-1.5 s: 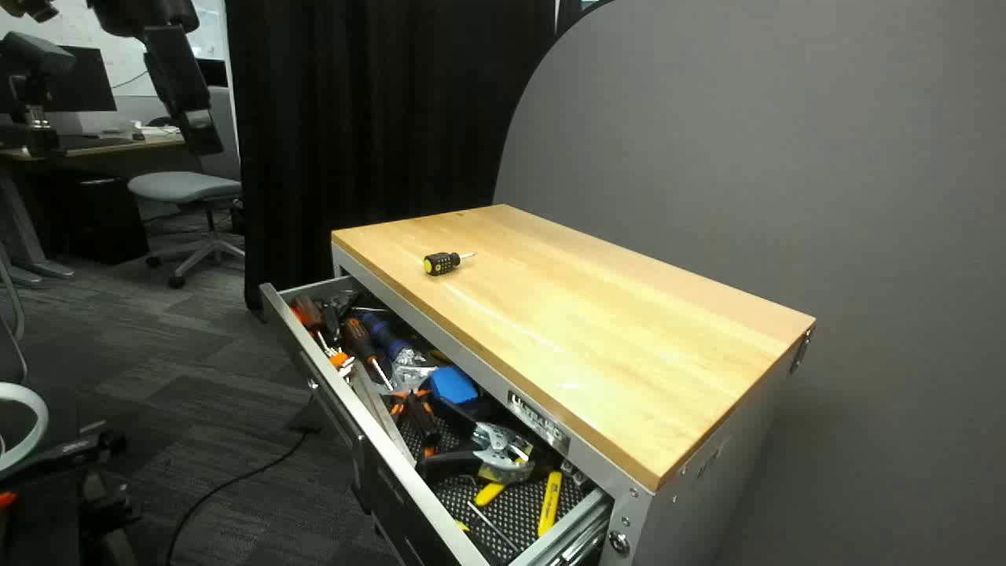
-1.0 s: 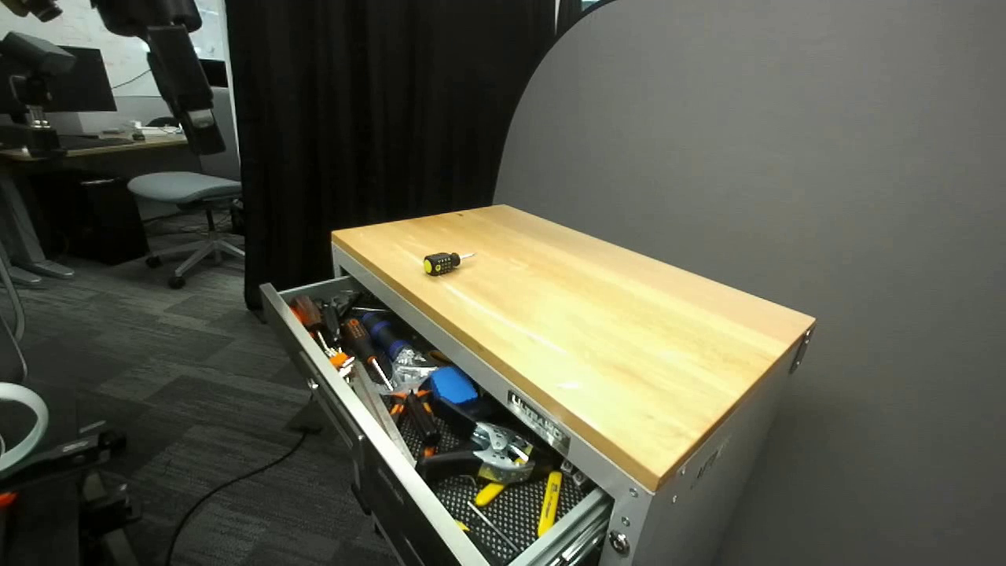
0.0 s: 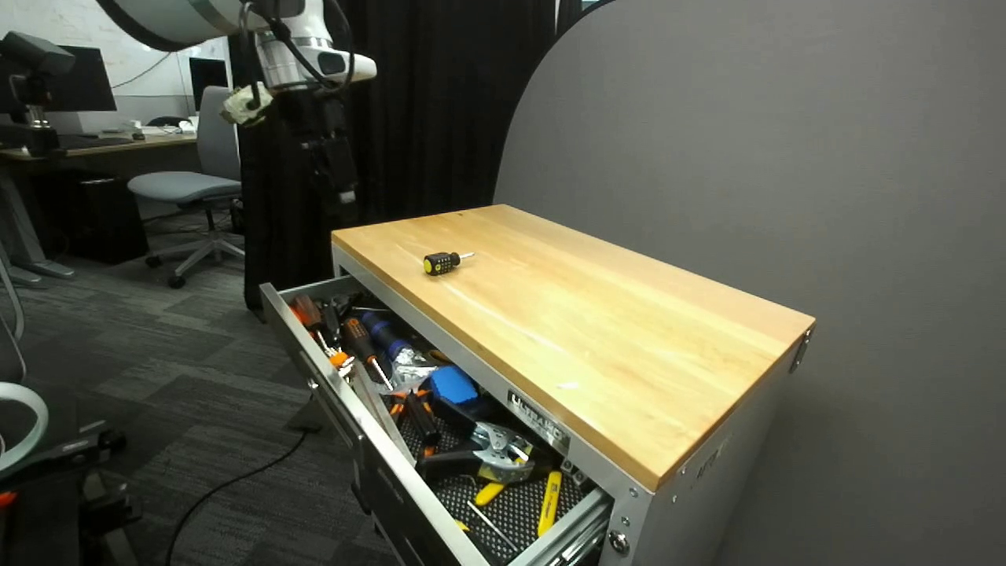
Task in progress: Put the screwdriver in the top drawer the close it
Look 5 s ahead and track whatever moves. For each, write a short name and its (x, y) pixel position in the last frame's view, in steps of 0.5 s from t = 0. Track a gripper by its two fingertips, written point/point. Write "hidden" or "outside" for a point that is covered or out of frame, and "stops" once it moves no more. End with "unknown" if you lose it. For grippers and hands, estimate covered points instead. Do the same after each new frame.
stubby black and yellow screwdriver: (446, 263) (447, 263) (447, 263) (448, 263) (441, 266) (434, 269) (379, 285) (334, 323) (339, 337) (347, 341) (347, 341)
gripper: (352, 218)/(334, 213) (406, 242)/(388, 234) (434, 259)/(416, 250) (448, 263)/(433, 258) (449, 267)/(442, 264) (436, 272)/(430, 270) (379, 292)/(375, 288) (328, 332)/(328, 327) (331, 336)/(336, 327) (329, 337)/(338, 320) (287, 366)/(285, 343)

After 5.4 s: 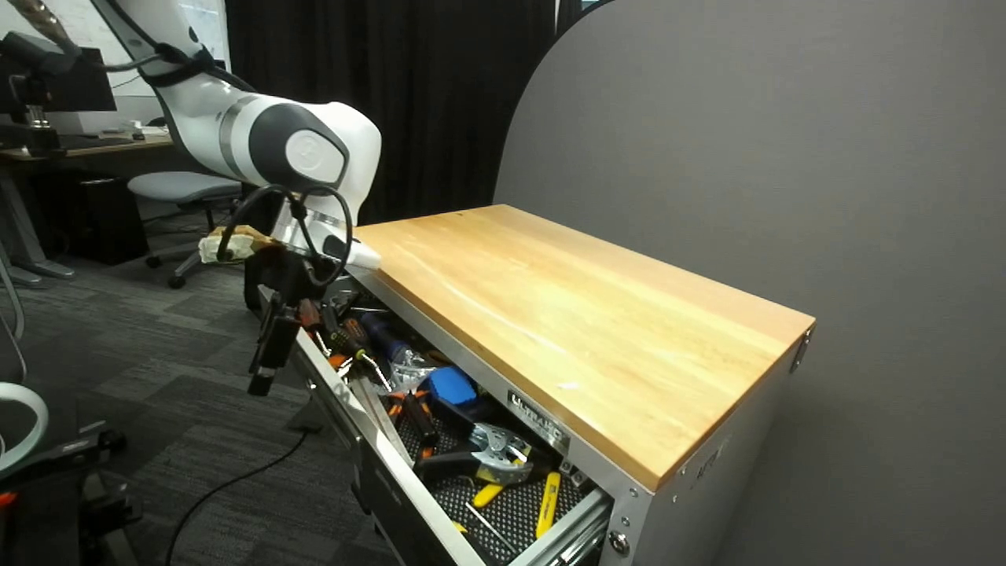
wide black metal tool drawer: (434, 414) (438, 412) (448, 410) (458, 407) (464, 406) (466, 405) (468, 404) stops
gripper: (260, 393)/(259, 373) (276, 392)/(277, 386) (321, 364)/(321, 364) (363, 351)/(363, 351) (370, 348)/(370, 348) (373, 344)/(373, 344) (379, 344)/(379, 344) (378, 355)/(377, 355) (366, 353)/(366, 353) (379, 343)/(355, 336) (386, 258)/(348, 250)

